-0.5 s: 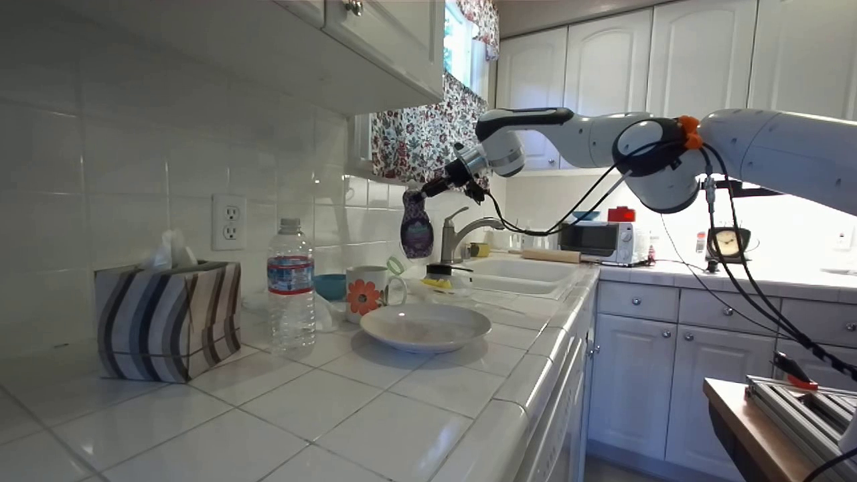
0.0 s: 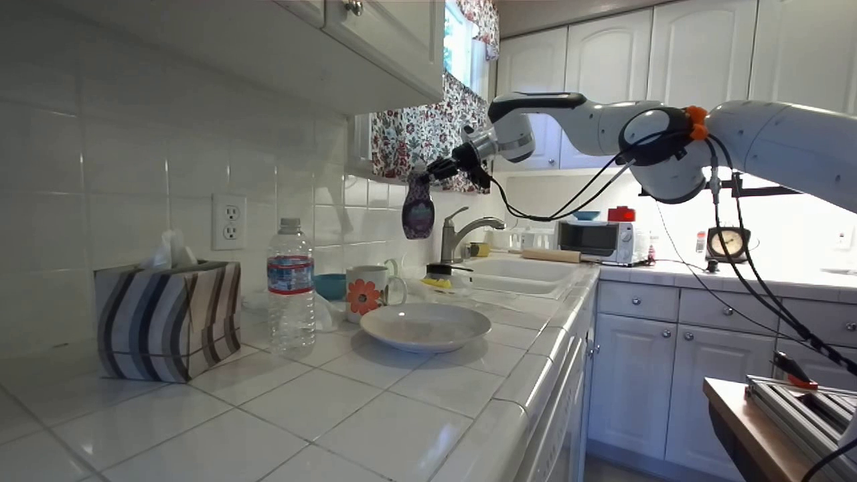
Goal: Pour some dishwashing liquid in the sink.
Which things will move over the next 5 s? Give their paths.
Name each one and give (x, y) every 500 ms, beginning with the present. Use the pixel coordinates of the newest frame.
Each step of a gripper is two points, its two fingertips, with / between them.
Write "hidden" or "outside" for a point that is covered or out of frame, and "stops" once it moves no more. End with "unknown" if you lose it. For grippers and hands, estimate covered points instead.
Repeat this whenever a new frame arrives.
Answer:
purple dishwashing liquid bottle: (418, 206) (412, 209) (406, 212) (401, 219) (397, 227) (397, 232) (398, 238) (399, 243) (397, 244) stops
gripper: (418, 181)/(421, 184) (417, 176)/(421, 178) (410, 185)/(414, 188) (400, 197)/(406, 200) (398, 201)/(405, 205) (400, 205)/(406, 208) (401, 211)/(407, 215) (400, 218)/(406, 221) (398, 218)/(403, 219) (392, 222)/(396, 222) (390, 222)/(393, 222)

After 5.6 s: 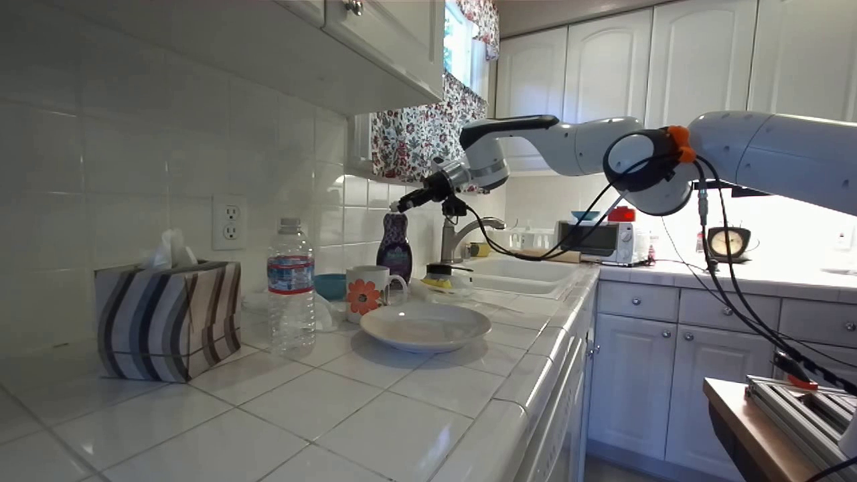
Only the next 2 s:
gripper: (391, 212)/(398, 213) (409, 207)/(413, 207) (440, 205)/(444, 200) (475, 208)/(476, 198) (479, 208)/(478, 197)

